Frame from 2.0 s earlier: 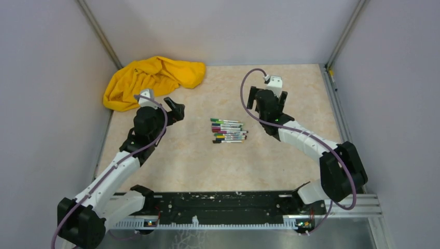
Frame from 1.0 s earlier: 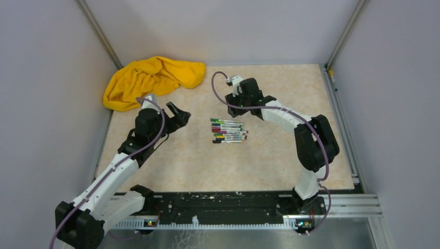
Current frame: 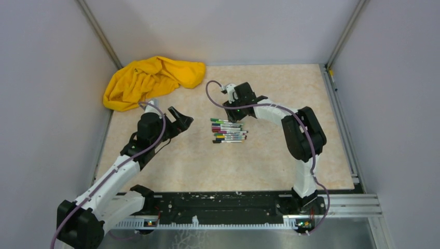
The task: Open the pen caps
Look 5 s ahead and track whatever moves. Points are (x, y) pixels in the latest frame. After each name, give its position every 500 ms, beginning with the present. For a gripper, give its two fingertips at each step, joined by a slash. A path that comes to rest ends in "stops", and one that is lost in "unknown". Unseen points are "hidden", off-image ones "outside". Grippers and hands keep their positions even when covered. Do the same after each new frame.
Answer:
white marker with dark green cap: (227, 121) (227, 121) (227, 121) (227, 121) (227, 118) (231, 114) (232, 111) (232, 111) (224, 120) (218, 128) (218, 129)
dark green pen cap: (214, 120) (214, 120) (214, 120) (214, 119) (215, 116) (218, 108) (220, 105) (221, 104) (212, 115) (204, 124) (204, 125)
robot's left gripper: (179, 126)/(192, 119) (179, 128)/(192, 120) (179, 128)/(192, 121) (179, 130)/(192, 123) (179, 130)/(192, 123) (179, 132)/(192, 125) (182, 133)/(194, 124) (190, 125)/(200, 115) (196, 123)/(204, 113) (203, 125)/(208, 117) (203, 126)/(207, 121)
robot's right gripper: (229, 120)/(234, 116) (229, 122)/(234, 118) (229, 120)/(234, 116) (229, 119)/(233, 115) (228, 121)/(232, 117) (230, 118)/(231, 118) (232, 115)/(233, 115) (233, 112)/(234, 112) (230, 122)/(231, 121) (213, 134)/(214, 134) (213, 136)/(214, 135)

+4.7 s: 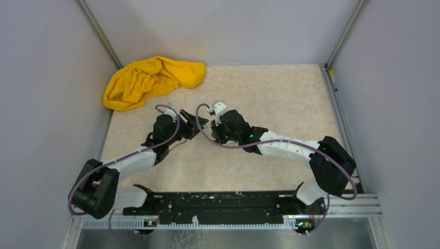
white marker with dark green cap: (218, 129) (218, 130) (217, 131) (217, 131) (216, 131) hidden hidden hidden hidden (258, 125) (258, 125)
dark green pen cap: (204, 125) (204, 125) (203, 126) (203, 127) (203, 127) (202, 126) (198, 125) (195, 125) (196, 124) stops
robot's left gripper: (204, 127)/(208, 120) (201, 126)/(205, 121) (203, 124)/(204, 124) (205, 124)/(205, 124) (205, 125)/(205, 125) (206, 125)/(206, 125) (193, 110)/(193, 110) (192, 115)/(192, 115) (194, 121)/(198, 120) (194, 121)/(199, 119) (190, 122)/(200, 118)
robot's right gripper: (213, 134)/(213, 133) (213, 137)/(214, 136) (212, 139)/(213, 139) (211, 140)/(212, 139) (209, 141)/(211, 139) (210, 140)/(210, 139) (220, 146)/(220, 145) (245, 122)/(246, 122) (259, 122)/(260, 122) (256, 125)/(260, 124) (250, 114)/(258, 113)

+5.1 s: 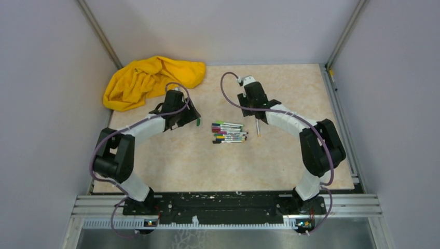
robot's left gripper: (190, 121)/(200, 116) (192, 127)/(201, 121) (192, 128)/(200, 121) (192, 128)/(200, 122) (192, 129)/(200, 123) stops
robot's right gripper: (244, 110)/(252, 107) (228, 118)/(233, 113) (227, 122)/(231, 117) (228, 125)/(232, 120) (229, 125)/(232, 120) (229, 124)/(231, 120) (229, 124)/(232, 120) (228, 123)/(231, 119) stops

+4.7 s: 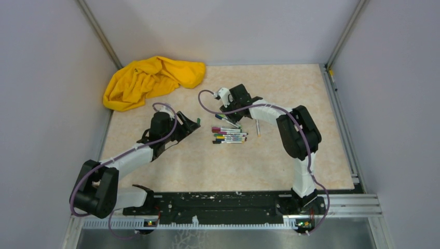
white marker with lime green cap: (231, 120) (232, 120) (233, 119) (228, 117) (220, 121) (217, 126) (217, 128) (217, 127) hidden hidden hidden
lime green pen cap: (222, 116) (223, 114) (224, 113) (217, 112) (208, 117) (205, 123) (205, 124) (205, 122) (200, 114) (194, 104) (190, 116)
robot's left gripper: (191, 131)/(199, 125) (191, 132)/(199, 126) (191, 132)/(199, 126) (193, 123)/(203, 114) (202, 125)/(210, 116) (205, 122)/(209, 116) (206, 120)/(206, 120) (208, 118)/(208, 118) (208, 118)/(208, 118) (194, 99)/(194, 99) (188, 119)/(189, 118)
robot's right gripper: (230, 120)/(233, 116) (230, 121)/(233, 118) (231, 119)/(232, 119) (228, 118)/(228, 118) (218, 127)/(218, 127) (212, 132)/(213, 132) (212, 132)/(212, 132) (210, 133)/(212, 131) (211, 131)/(212, 131) (223, 144)/(223, 144) (245, 115)/(245, 115)

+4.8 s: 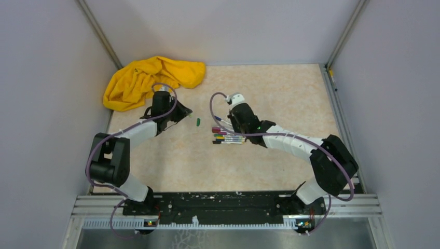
lime green pen cap: (190, 114) (190, 118) (191, 122) stops
white marker with dark blue cap: (227, 123) (227, 123) (227, 123) (227, 123) (227, 123) (227, 123) (227, 123) (227, 123) (230, 120) (233, 116) (232, 112)
dark blue pen cap: (217, 118) (217, 118) (217, 118) (217, 118) (217, 118) (217, 118) (217, 118) (218, 118) (220, 115) (225, 108) (222, 104)
robot's left gripper: (190, 112)/(191, 111) (188, 125)/(189, 124) (188, 124)/(191, 122) (188, 124)/(191, 122) (187, 125)/(192, 121) (185, 121)/(192, 116) (186, 123)/(195, 116) (188, 123)/(195, 116) (188, 124)/(195, 117) (188, 124)/(195, 116) (193, 120)/(200, 112)
robot's right gripper: (235, 124)/(236, 123) (252, 118)/(253, 118) (254, 121)/(255, 121) (254, 121)/(256, 121) (252, 120)/(255, 120) (235, 111)/(239, 108) (227, 121)/(231, 118) (227, 123)/(231, 120) (231, 123)/(231, 122) (235, 117)/(236, 117) (230, 115)/(231, 114)

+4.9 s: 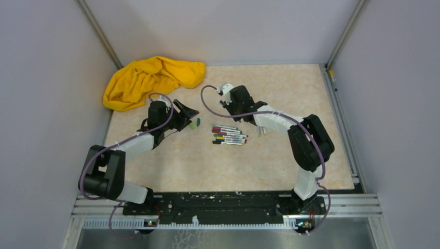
white marker with dark blue cap: (232, 111) (228, 115) (223, 118) (218, 122) (217, 127) (218, 131) (219, 134) (219, 138) hidden hidden hidden
dark blue pen cap: (223, 103) (217, 108) (211, 112) (205, 116) (204, 123) (206, 128) (207, 130) (203, 132) (192, 128) (190, 129) (191, 134)
robot's left gripper: (192, 120)/(198, 112) (202, 120)/(208, 112) (204, 118)/(208, 111) (206, 116)/(207, 114) (205, 121)/(205, 120) (208, 126)/(208, 126) (208, 127)/(208, 127) (204, 131)/(205, 130) (191, 121)/(191, 120) (190, 123)/(190, 123) (191, 131)/(192, 130)
robot's right gripper: (232, 114)/(233, 114) (218, 123)/(219, 123) (214, 128)/(215, 127) (212, 129)/(212, 128) (209, 135)/(211, 134) (208, 142)/(210, 140) (209, 140)/(209, 140) (208, 144)/(208, 144) (222, 150)/(223, 150) (241, 125)/(241, 125) (251, 118)/(252, 117)

